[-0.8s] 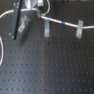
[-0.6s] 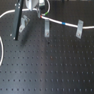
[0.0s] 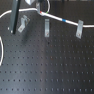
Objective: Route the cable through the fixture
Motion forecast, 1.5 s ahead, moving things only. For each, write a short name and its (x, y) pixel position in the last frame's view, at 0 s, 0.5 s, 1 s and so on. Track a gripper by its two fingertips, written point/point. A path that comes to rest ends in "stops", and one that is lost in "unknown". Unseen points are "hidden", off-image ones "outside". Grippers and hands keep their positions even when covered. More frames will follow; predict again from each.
white cable: (42, 13) (42, 11) (43, 13) (44, 17)
robot gripper: (39, 14)/(40, 13) (39, 12)/(40, 11) (39, 14)/(41, 13) (41, 18)/(42, 17)

